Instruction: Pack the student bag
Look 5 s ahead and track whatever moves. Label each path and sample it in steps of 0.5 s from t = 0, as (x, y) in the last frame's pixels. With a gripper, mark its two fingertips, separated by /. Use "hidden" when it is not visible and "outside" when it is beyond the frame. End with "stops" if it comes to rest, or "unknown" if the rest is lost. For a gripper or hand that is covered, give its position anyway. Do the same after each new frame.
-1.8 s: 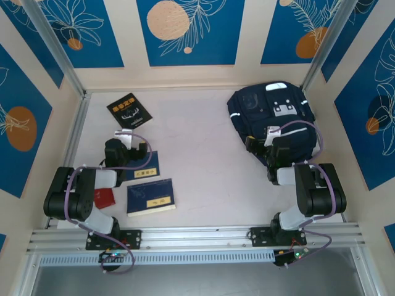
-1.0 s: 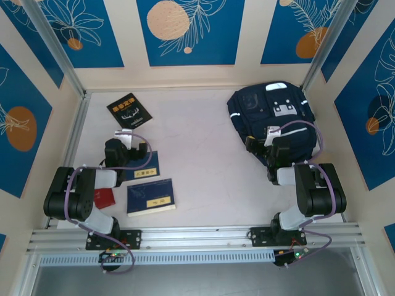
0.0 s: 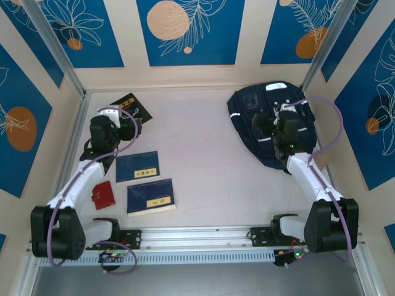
navy backpack: (272, 125) (256, 129) (240, 132) (226, 136) (220, 136) (214, 136) (205, 132) (199, 129) (198, 128) (198, 125) (197, 120)
left gripper: (141, 121)/(139, 133) (139, 122)/(137, 134) (136, 122)/(136, 135) (139, 124)/(138, 136) (161, 128)/(160, 140) (182, 133)/(182, 143) (196, 139)/(192, 149) (207, 148)/(200, 156) (208, 150)/(200, 157) (205, 140)/(197, 148) (205, 123)/(197, 131)
right gripper: (256, 115)/(252, 126) (229, 119)/(227, 128) (203, 123)/(201, 131) (186, 127)/(185, 133) (209, 128)/(206, 134) (231, 130)/(228, 135) (234, 130)/(230, 137) (236, 132)/(233, 140) (238, 132)/(234, 140) (237, 131)/(233, 140) (232, 129)/(229, 139)

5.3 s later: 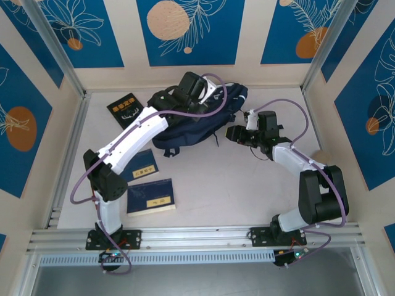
navy backpack: (197, 117) (199, 133) (199, 133) (199, 133) (199, 131) (198, 130) (198, 127) (197, 126) stops
left gripper: (206, 112)/(197, 120) (206, 109)/(198, 119) (213, 142)/(204, 150) (218, 155)/(210, 162) (218, 154)/(212, 161) (218, 155)/(213, 160) (212, 144)/(208, 148) (206, 134)/(202, 138) (205, 132)/(201, 136) (203, 129)/(199, 133) (201, 126)/(197, 131)
right gripper: (228, 128)/(226, 138) (231, 120)/(227, 127) (240, 130)/(236, 137) (247, 133)/(243, 140) (249, 133)/(245, 141) (249, 133)/(245, 141) (241, 137)/(238, 145) (234, 136)/(231, 145) (231, 132)/(228, 140) (228, 131)/(225, 138) (225, 131)/(222, 138)

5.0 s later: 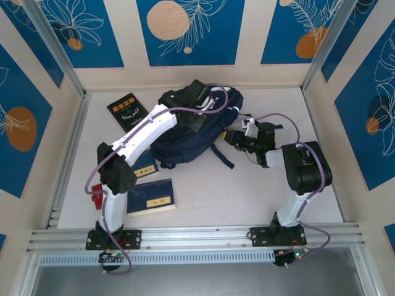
navy backpack: (196, 125) (195, 123) (195, 122) (193, 123) (192, 125) (196, 126) (205, 125) (208, 125) (208, 124) stops
left gripper: (201, 126)/(197, 131) (199, 124)/(194, 128) (198, 123)/(193, 127) (197, 123)/(192, 127) (197, 122)/(192, 127) (205, 126)/(200, 131) (217, 126)/(209, 133) (212, 135)/(203, 142) (212, 138)/(205, 143) (212, 134)/(207, 137) (213, 131)/(208, 134)
right gripper: (225, 131)/(222, 138) (223, 123)/(220, 128) (222, 124)/(219, 129) (219, 129)/(217, 133) (213, 139)/(211, 144) (210, 153)/(209, 158) (228, 147)/(227, 152) (234, 142)/(233, 147) (235, 141)/(233, 146) (229, 145)/(228, 150) (224, 148)/(223, 154)

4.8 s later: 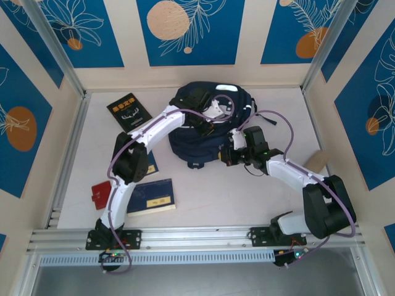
navy backpack: (210, 123) (211, 122) (211, 122) (209, 123) (205, 122) (202, 122) (195, 129) (191, 133) (190, 136) (188, 138) (186, 139)
left gripper: (213, 131)/(208, 135) (214, 129)/(209, 133) (214, 128)/(209, 132) (211, 127)/(206, 131) (205, 123)/(200, 127) (202, 124)/(198, 128) (198, 132)/(194, 136) (194, 137)/(189, 141) (192, 140)/(188, 144) (189, 140)/(184, 144) (186, 139)/(181, 143)
right gripper: (220, 152)/(219, 158) (231, 140)/(229, 147) (236, 131)/(232, 138) (231, 134)/(228, 142) (218, 143)/(218, 151) (218, 144)/(219, 150) (227, 144)/(228, 149) (230, 141)/(231, 146) (237, 132)/(238, 137) (234, 134)/(235, 139) (228, 138)/(229, 144)

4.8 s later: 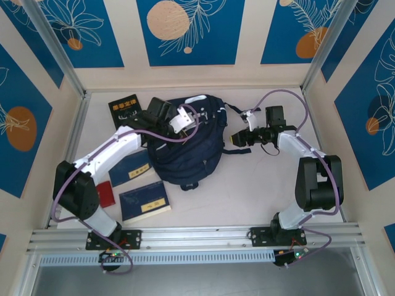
navy backpack: (186, 139) (185, 138) (184, 138) (184, 138) (184, 137) (183, 137) (179, 132) (175, 128) stops
black book with gold title: (127, 114) (127, 114) (127, 114) (127, 114) (127, 114) (126, 114) (121, 111) (117, 109) stops
left gripper: (186, 140)/(182, 144) (184, 138)/(180, 142) (183, 137)/(178, 141) (183, 137)/(178, 141) (183, 136)/(179, 141) (187, 133)/(182, 140) (192, 138)/(189, 146) (196, 144)/(196, 153) (195, 144)/(195, 152) (193, 144)/(194, 152) (191, 146)/(191, 152)
right gripper: (231, 138)/(232, 142) (224, 140)/(225, 145) (219, 140)/(221, 146) (222, 132)/(223, 140) (218, 127)/(216, 135) (208, 131)/(205, 139) (200, 127)/(197, 134) (194, 122)/(191, 129) stops

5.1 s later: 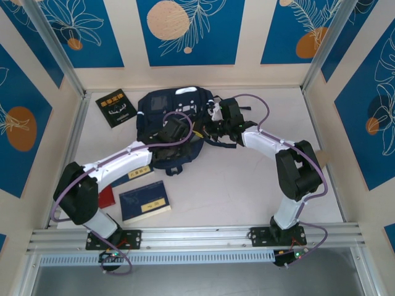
navy backpack: (175, 128) (176, 127) (179, 125) (184, 123) (188, 123) (192, 122) (197, 122) (204, 122) (211, 123) (215, 123) (217, 122)
left gripper: (191, 147)/(191, 152) (187, 148)/(187, 154) (192, 146)/(191, 153) (199, 144)/(198, 150) (204, 144)/(202, 150) (208, 144)/(206, 150) (207, 143)/(204, 149) (195, 141)/(193, 146) (184, 138)/(182, 144) (176, 126)/(175, 133) (165, 117)/(165, 127)
right gripper: (194, 123)/(191, 130) (199, 129)/(196, 135) (208, 126)/(205, 132) (218, 121)/(215, 127) (223, 127)/(219, 132) (227, 132)/(224, 137) (233, 136)/(229, 141) (239, 138)/(235, 143) (246, 140)/(241, 145) (244, 140)/(239, 146) (232, 138)/(228, 146)

